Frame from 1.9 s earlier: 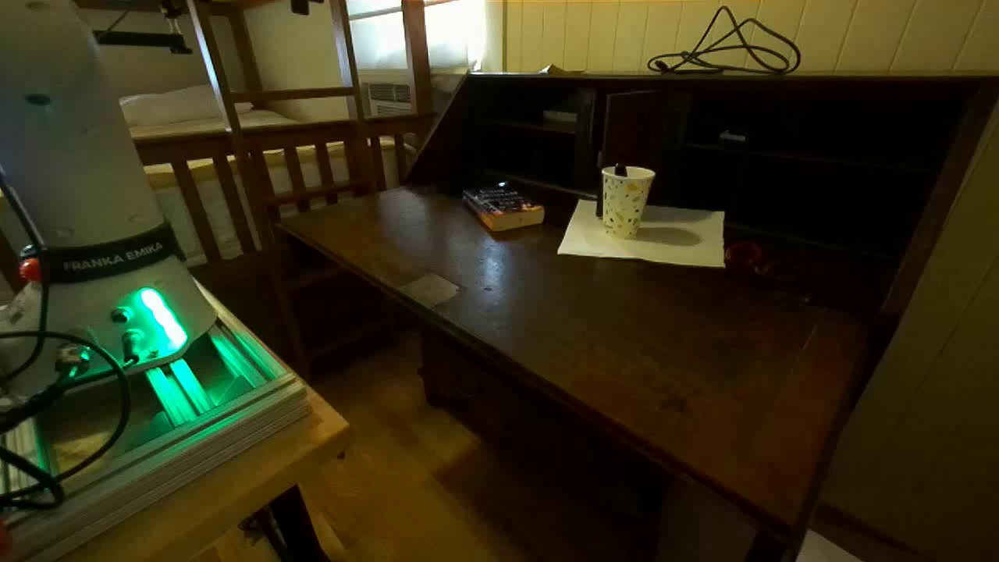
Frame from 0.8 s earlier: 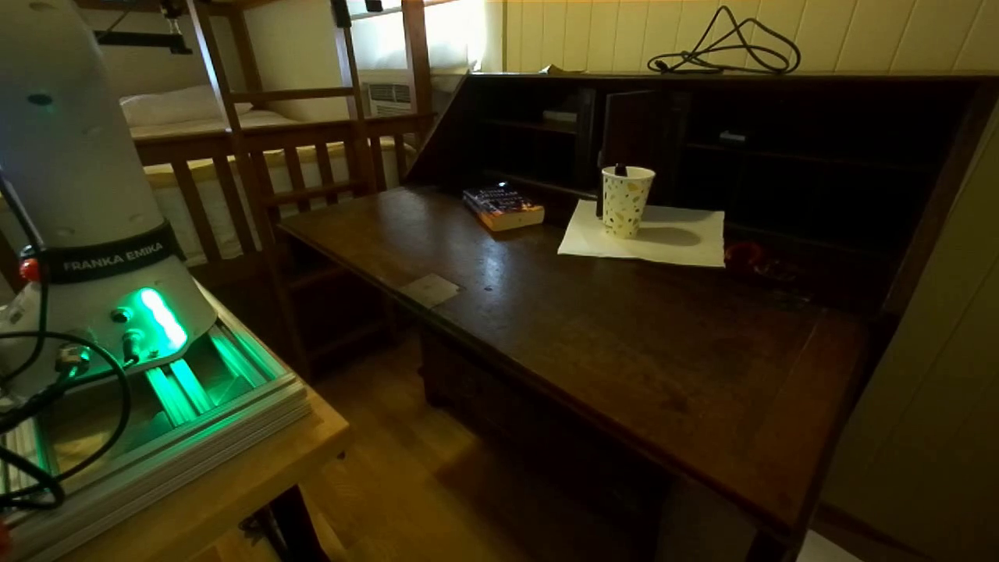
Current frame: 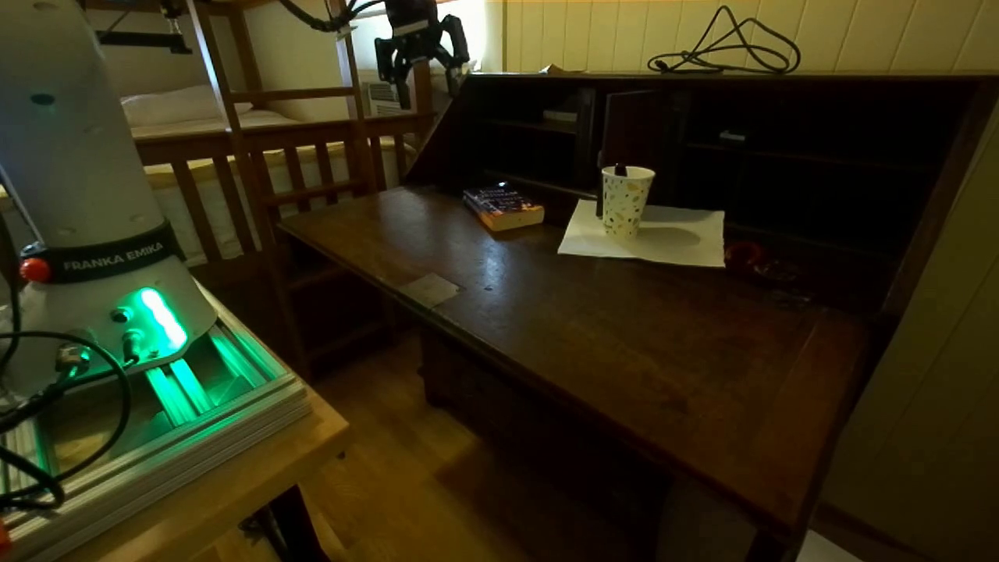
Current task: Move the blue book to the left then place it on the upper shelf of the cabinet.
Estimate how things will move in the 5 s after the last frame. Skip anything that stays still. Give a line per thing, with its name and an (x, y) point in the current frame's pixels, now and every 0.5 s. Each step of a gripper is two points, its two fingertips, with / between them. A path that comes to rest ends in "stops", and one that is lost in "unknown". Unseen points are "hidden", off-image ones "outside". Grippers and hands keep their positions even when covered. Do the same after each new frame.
gripper: (455, 96)/(411, 107) (457, 97)/(412, 109) (452, 136)/(408, 148) (458, 155)/(414, 166) (475, 164)/(431, 178) (496, 188)/(453, 204) (497, 191)/(456, 207) (496, 188)/(457, 205) (497, 192)/(458, 209) (496, 198)/(456, 214) (502, 195)/(465, 212)

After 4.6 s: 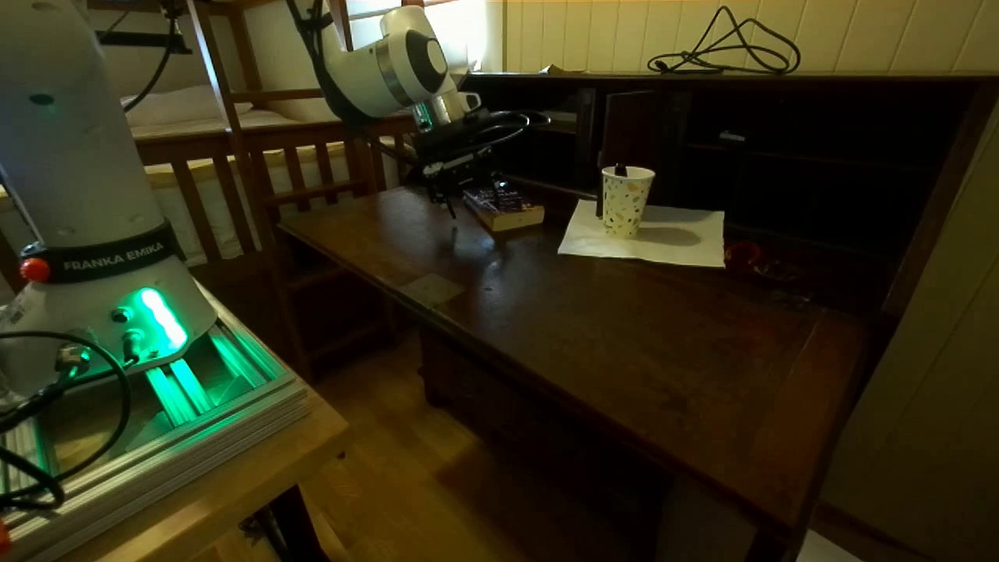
blue paperback book: (503, 208) (503, 208) (504, 208) (515, 209) (520, 209) (520, 209) (520, 209) (518, 209) (495, 205) (443, 202) (406, 203)
gripper: (496, 200)/(457, 216) (503, 193)/(465, 211) (501, 199)/(474, 212) (498, 201)/(489, 206) (512, 179)/(486, 192) (519, 179)/(480, 193) (525, 188)/(506, 192) (511, 196)/(510, 196) (493, 199)/(492, 199) (435, 194)/(434, 194) (394, 196)/(393, 196)

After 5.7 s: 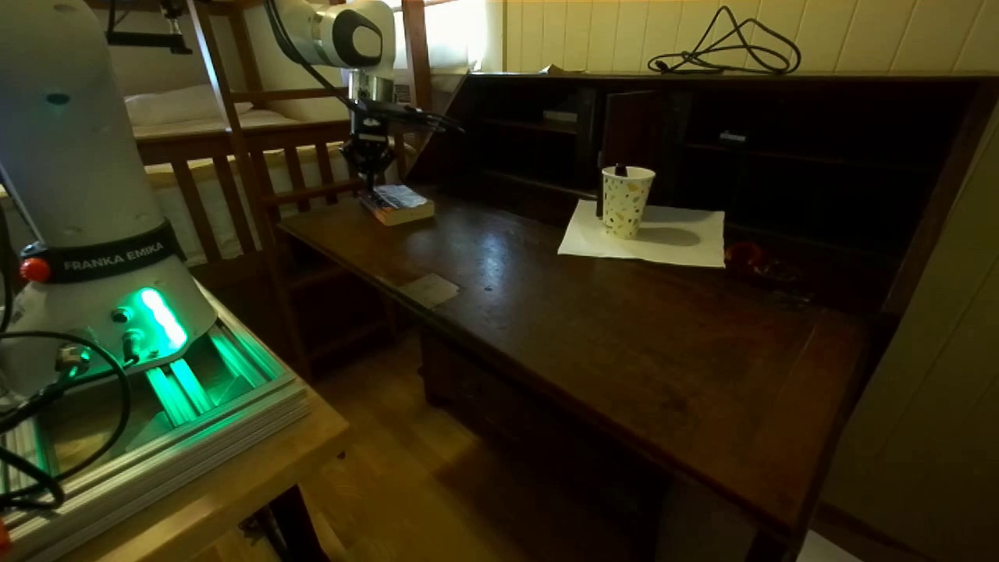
gripper: (370, 189)/(369, 189) (386, 172)/(386, 172) (388, 171)/(388, 171) (388, 179)/(387, 179) (395, 195)/(394, 195) (393, 189)/(392, 189) (383, 183)/(383, 183) (377, 175)/(377, 175) (376, 146)/(369, 147) stops

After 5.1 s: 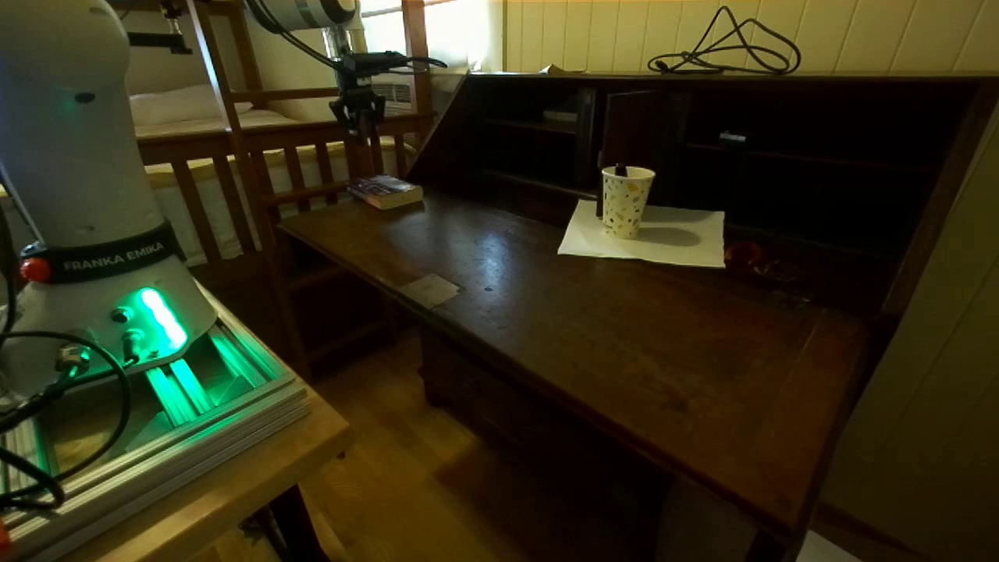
gripper: (376, 141)/(363, 144) (376, 141)/(363, 144) (376, 141)/(363, 144) (377, 138)/(353, 144) (381, 122)/(347, 137) (385, 122)/(350, 137) (382, 123)/(353, 143) (378, 133)/(359, 158) (378, 133)/(362, 159) (364, 138)/(357, 166) (376, 156)/(369, 180)

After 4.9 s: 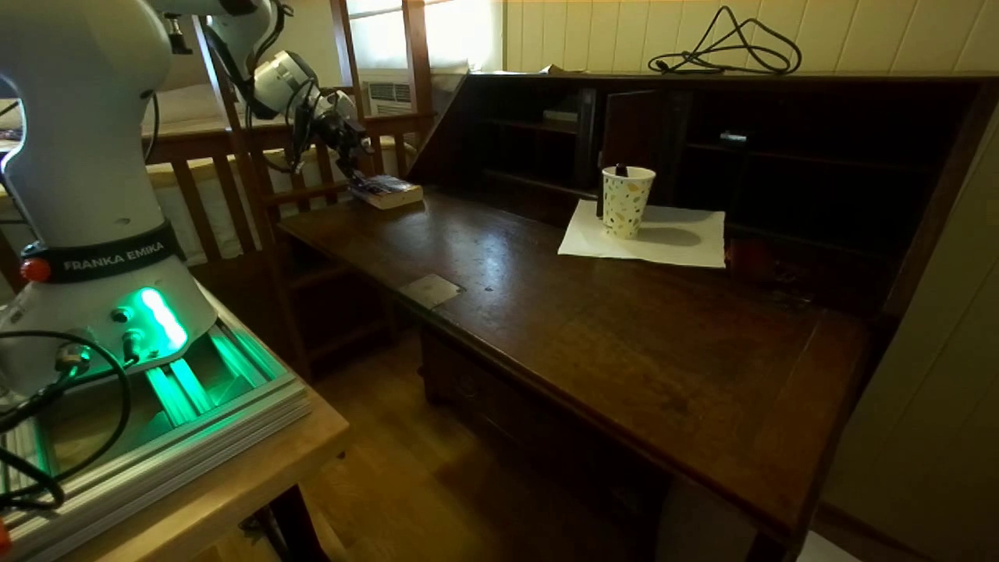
blue paperback book: (386, 192) (386, 192) (386, 192) (386, 192) (386, 192) (388, 191) (390, 191) (390, 180) (389, 167) (399, 148) (412, 134)
gripper: (373, 153)/(367, 178) (382, 166)/(374, 188) (368, 159)/(364, 184) (364, 159)/(361, 186) (367, 165)/(364, 193) (366, 164)/(364, 189) (366, 172)/(365, 184) (365, 171)/(364, 181) (360, 149)/(359, 159) (369, 126)/(368, 136) (386, 112)/(385, 121)

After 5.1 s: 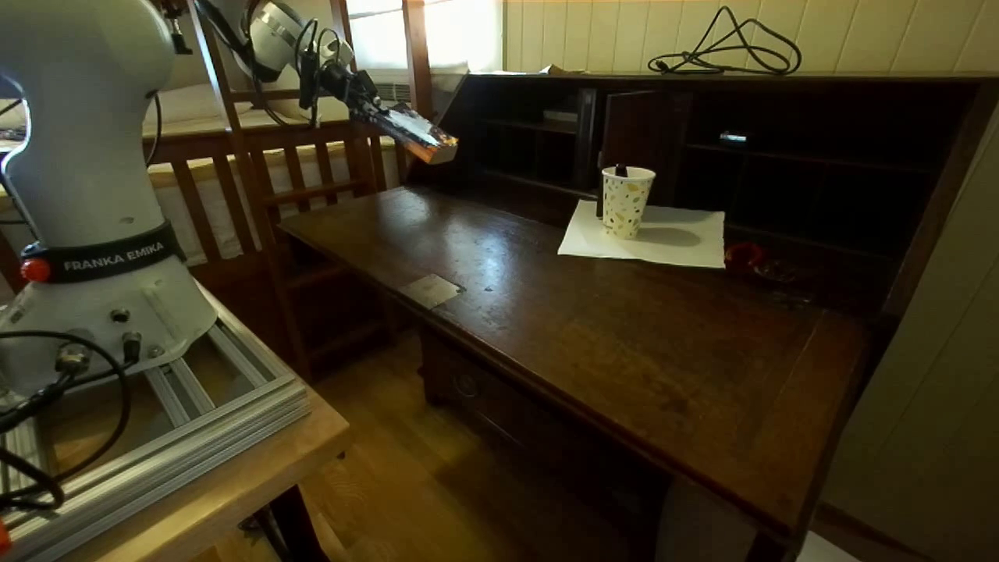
blue paperback book: (414, 133) (405, 115) (400, 110) (408, 95) (422, 86) (433, 98) (436, 105) (440, 101) (456, 97) (467, 98) (478, 98)
gripper: (387, 109)/(385, 118) (375, 88)/(374, 98) (368, 84)/(367, 94) (381, 71)/(381, 82) (385, 54)/(386, 65) (405, 63)/(404, 73) (396, 78)/(393, 90) (402, 72)/(397, 86) (417, 72)/(414, 86) (438, 71)/(436, 85) (444, 84)/(443, 97)

